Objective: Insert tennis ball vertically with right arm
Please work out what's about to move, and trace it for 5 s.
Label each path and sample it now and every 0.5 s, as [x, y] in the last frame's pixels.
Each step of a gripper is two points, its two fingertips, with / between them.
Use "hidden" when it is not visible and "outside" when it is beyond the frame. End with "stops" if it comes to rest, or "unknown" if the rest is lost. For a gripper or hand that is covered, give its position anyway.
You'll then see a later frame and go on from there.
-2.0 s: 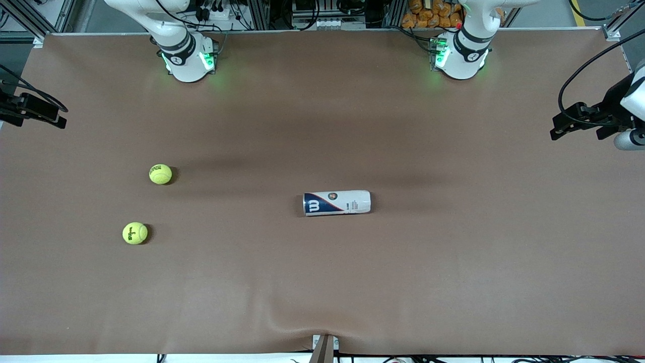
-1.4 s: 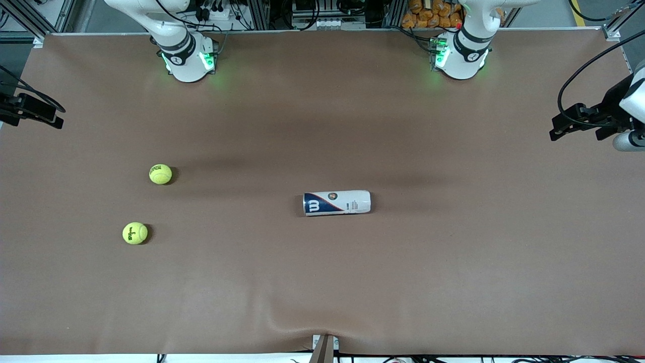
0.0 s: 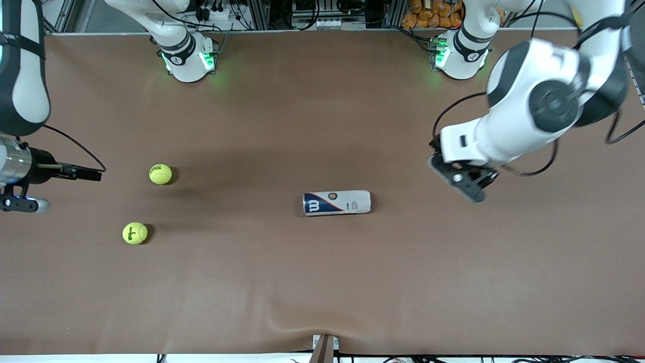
yellow tennis ball: [135, 233] [135, 233] [135, 233] [135, 233] [135, 233] [135, 233] [135, 233] [135, 233] [135, 233] [134, 234] [122, 238]
white and blue tennis ball can: [337, 203] [337, 203] [337, 203] [337, 203] [337, 203] [337, 202] [337, 202] [336, 204] [334, 210] [331, 218] [319, 221]
robot's left gripper: [434, 157]/[462, 181] [399, 175]/[416, 203] [356, 181]/[367, 208] [346, 185]/[353, 212] [344, 187]/[349, 214] [342, 188]/[346, 213] [339, 189]/[342, 214] [338, 196]/[340, 213] [340, 203]/[343, 220] [338, 211]/[341, 230] [322, 215]/[326, 235]
robot's right gripper: [66, 173]/[99, 177] [81, 193]/[110, 198] [90, 208]/[117, 215] [107, 221]/[131, 229] [123, 227]/[147, 235] [123, 228]/[147, 235] [123, 229]/[148, 235] [120, 230]/[145, 236] [122, 230]/[145, 236] [125, 232]/[143, 236] [115, 236]/[133, 241]

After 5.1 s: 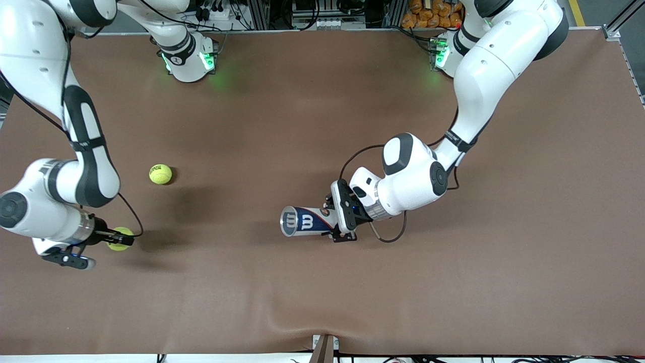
yellow tennis ball: [120, 239] [125, 236] [165, 223] [170, 211] [169, 192] [209, 178] [233, 175] [253, 176] [257, 178] stops
white and blue tennis ball can: [316, 221] [307, 219] [294, 206] [282, 198] [266, 188] stops
robot's left gripper: [318, 214]/[322, 234] [307, 212]/[312, 232] [294, 201]/[296, 222] [277, 196]/[280, 215] [264, 187]/[267, 205] stops
robot's right gripper: [111, 237]/[130, 242] [117, 235]/[136, 239] [160, 221]/[180, 225] [161, 211]/[181, 216] [157, 190]/[179, 195] [206, 173]/[227, 181] [222, 170]/[241, 180] [248, 167]/[265, 179] [250, 171]/[268, 185] [246, 169]/[270, 187] [218, 175]/[243, 192]

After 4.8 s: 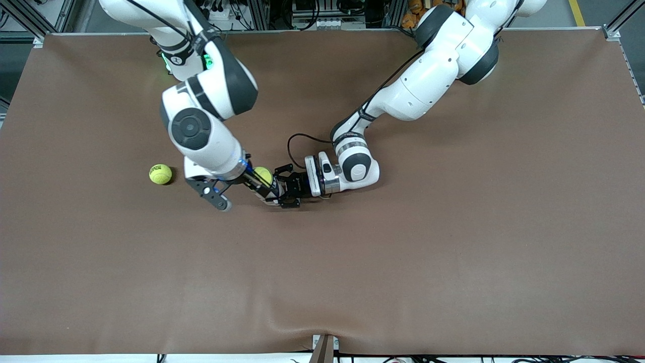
yellow tennis ball: [160, 174] [160, 174] [160, 174] [160, 174] [160, 174] [160, 174] [161, 175] [167, 178] [172, 182] [203, 181] [238, 180]
robot's right gripper: [238, 172]/[262, 191] [188, 175]/[215, 189] [148, 168]/[175, 175] [141, 175]/[167, 179] [143, 174]/[167, 177] [146, 171]/[170, 174] [151, 172]/[168, 174] [131, 177]/[150, 179] [155, 180]/[177, 183] [218, 168]/[239, 175] [244, 170]/[264, 178]

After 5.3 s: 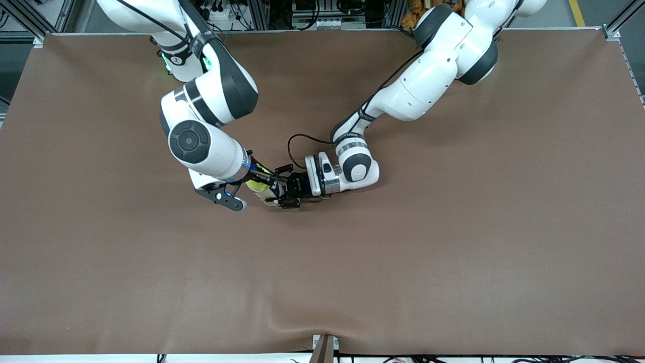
robot's left gripper: [262, 183]/[265, 200] [262, 183]/[265, 201] [264, 178]/[268, 204] [265, 175]/[269, 202] [273, 174]/[278, 200] [293, 170]/[299, 197] [316, 172]/[319, 199] [340, 177]/[340, 204] [382, 181]/[380, 209] [401, 186]/[400, 215] [461, 191]/[465, 222]
robot's right gripper: [248, 171]/[268, 179] [245, 169]/[273, 181] [234, 177]/[262, 190] [203, 183]/[232, 194] [186, 187]/[216, 196] [168, 183]/[199, 190] [112, 172]/[144, 175] [68, 146]/[102, 145] [50, 126]/[91, 123] [38, 126]/[80, 124] [36, 126]/[77, 129]

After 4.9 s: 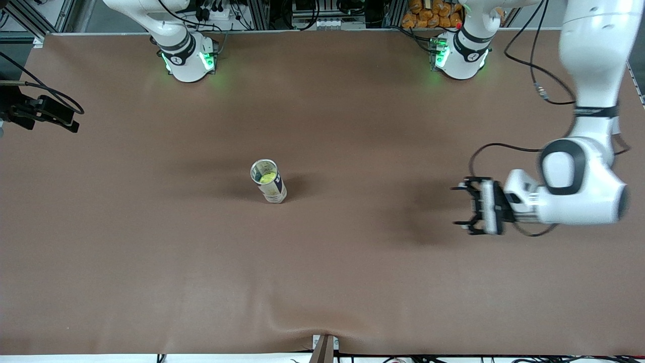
robot's left gripper: [452, 191]/[455, 222] [515, 186]/[528, 218] [541, 171]/[570, 196] [551, 136]/[591, 146] [569, 83]/[613, 88] [569, 88]/[613, 92] [569, 115]/[613, 114] stops

